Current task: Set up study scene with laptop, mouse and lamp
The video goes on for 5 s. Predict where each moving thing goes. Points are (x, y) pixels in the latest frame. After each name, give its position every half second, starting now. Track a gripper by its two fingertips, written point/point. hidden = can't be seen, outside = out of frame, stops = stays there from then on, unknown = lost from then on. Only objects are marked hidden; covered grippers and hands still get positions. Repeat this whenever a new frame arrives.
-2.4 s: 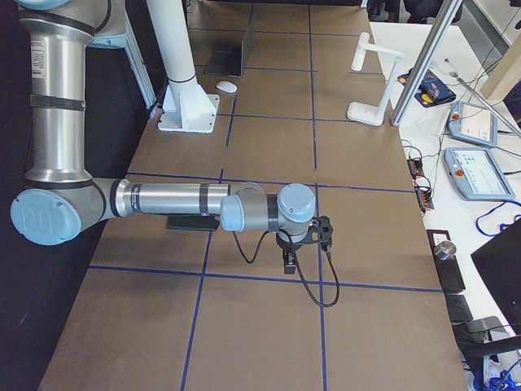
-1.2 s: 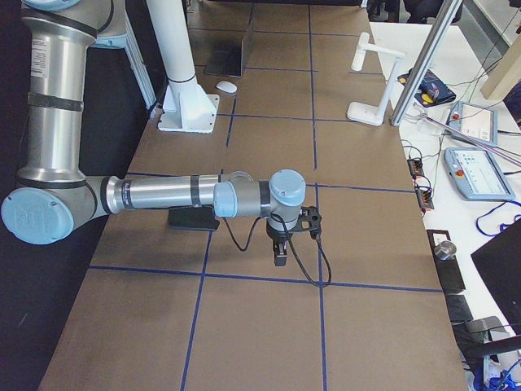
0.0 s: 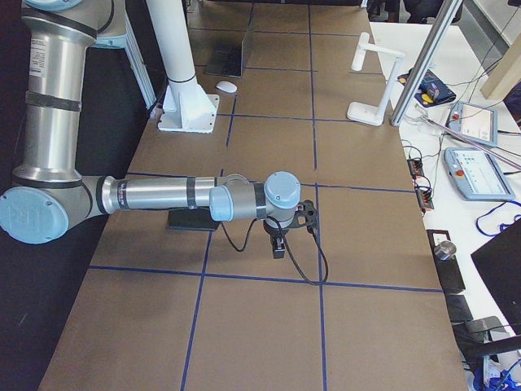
grey laptop: (230, 55) (230, 55) (230, 55) (230, 55) (230, 55) (230, 55) (230, 55) (231, 55) (233, 55) (255, 63) (279, 72)
robot's left gripper: outside/(280, 0) outside/(273, 5) (256, 4)/(266, 9) (246, 18)/(260, 23) (241, 23)/(255, 28) (240, 24)/(252, 28) (240, 26)/(250, 30) (242, 30)/(248, 32) (249, 32)/(250, 32) (266, 30)/(267, 30) (289, 41)/(291, 41)

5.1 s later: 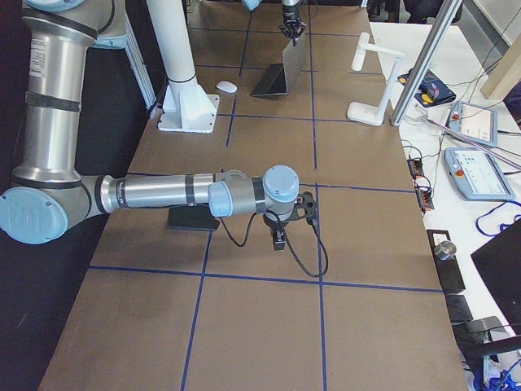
grey laptop: (282, 72) (296, 92) (302, 102) (304, 107) (306, 111) stops
robot's left gripper: (291, 42)/(293, 43) (311, 58)/(312, 58) (320, 74)/(321, 74) (323, 79)/(325, 79) (325, 81)/(326, 81) (324, 83)/(329, 82) (320, 78)/(339, 76) (318, 73)/(337, 72) (311, 67)/(329, 67) (305, 62)/(322, 63) (302, 60)/(319, 61)
robot's right gripper: (273, 217)/(277, 243) (273, 216)/(277, 242) (273, 216)/(277, 243) (273, 217)/(277, 243) (273, 217)/(277, 244) (273, 217)/(277, 244) (275, 204)/(278, 229) (271, 189)/(270, 213) (247, 195)/(243, 218) (230, 205)/(226, 227) (220, 206)/(213, 227)

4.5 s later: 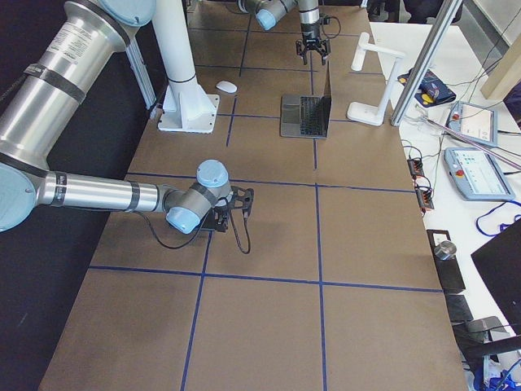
black mouse pad: (193, 217) (193, 217) (193, 217) (193, 217) (197, 210) (201, 204) (213, 195) (246, 181) (279, 167) (304, 158) (313, 157)
robot's left gripper: (305, 62)/(322, 62) (302, 60)/(318, 61) (300, 60)/(316, 62) (300, 59)/(316, 60) (299, 58)/(315, 60) (299, 58)/(314, 59) (293, 56)/(309, 57) (281, 61)/(294, 64) (270, 62)/(280, 67) (259, 63)/(264, 70) (244, 66)/(244, 76)
robot's right gripper: (229, 205)/(224, 227) (219, 207)/(212, 227) (214, 209)/(207, 227) (213, 213)/(206, 232) (211, 220)/(207, 229) (213, 218)/(213, 219) (233, 201)/(233, 201) (268, 181)/(268, 181) (306, 170)/(306, 170) (328, 161)/(327, 161) (330, 158)/(330, 159)

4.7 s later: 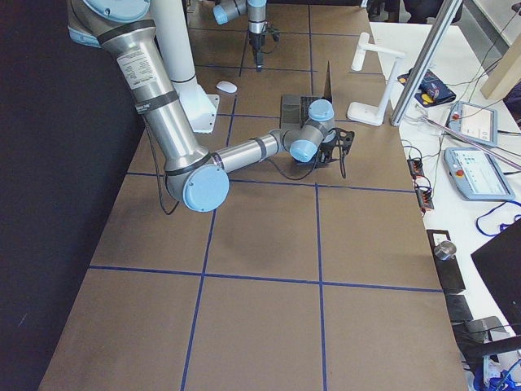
white computer mouse: (226, 86) (226, 86) (226, 86) (226, 86) (226, 86) (226, 86) (226, 86) (228, 87) (233, 88) (241, 91) (257, 101)
robot's left gripper: (254, 62)/(256, 71) (239, 68)/(237, 78) (231, 71)/(225, 81) (232, 74)/(223, 82) (233, 80)/(223, 88) (233, 82)/(223, 89) (231, 82)/(221, 89) (230, 84)/(223, 89) (232, 86)/(226, 91) (245, 89)/(239, 94) (260, 99)/(255, 104)
robot's right gripper: (330, 159)/(330, 159) (330, 158)/(330, 158) (334, 149)/(329, 162) (343, 138)/(335, 158) (345, 135)/(336, 155) (345, 133)/(336, 153) (344, 131)/(336, 152) (344, 131)/(336, 152) (339, 136)/(330, 157) (333, 145)/(325, 165) (328, 154)/(319, 174)

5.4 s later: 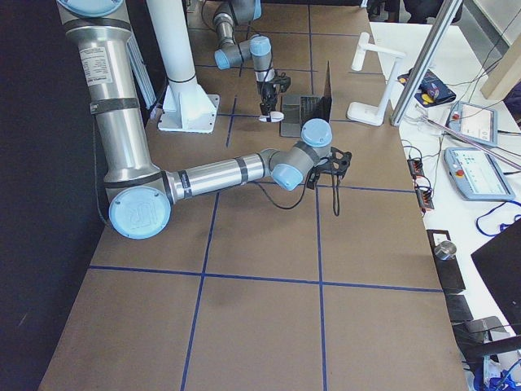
white computer mouse: (271, 116) hidden hidden hidden hidden hidden (311, 155) stops
robot's left gripper: (273, 113)/(269, 120) (293, 130)/(290, 136) (306, 140)/(305, 147) (311, 143)/(310, 150) (313, 142)/(312, 151) (314, 140)/(313, 151) (315, 139)/(313, 149) (309, 129)/(308, 138) (297, 108)/(295, 115) (292, 88)/(290, 95) (292, 73)/(289, 79)
robot's right gripper: (323, 163)/(315, 184) (319, 172)/(311, 193) (317, 175)/(309, 196) (314, 179)/(306, 200) (312, 181)/(303, 203) (312, 180)/(304, 202) (313, 177)/(305, 199) (311, 174)/(303, 197) (307, 174)/(299, 197) (308, 177)/(302, 201) (306, 185)/(302, 209)

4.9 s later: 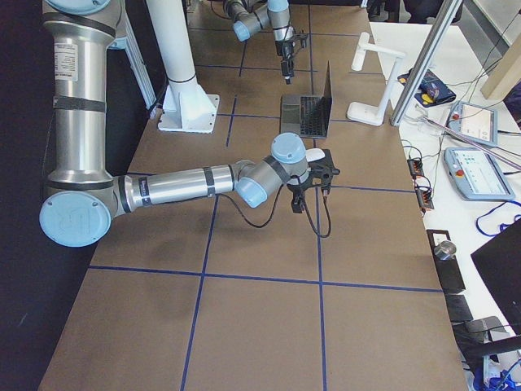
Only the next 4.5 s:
robot's left gripper: (292, 77)/(289, 84) (293, 55)/(289, 62) (293, 33)/(288, 40) (287, 10)/(281, 17) outside outside outside outside stops
robot's right gripper: (306, 184)/(302, 208) (303, 189)/(300, 213) (294, 209)/(293, 234) (284, 229)/(286, 256) (282, 232)/(284, 259) (280, 233)/(282, 260) (279, 232)/(281, 259) (280, 228)/(282, 255) stops

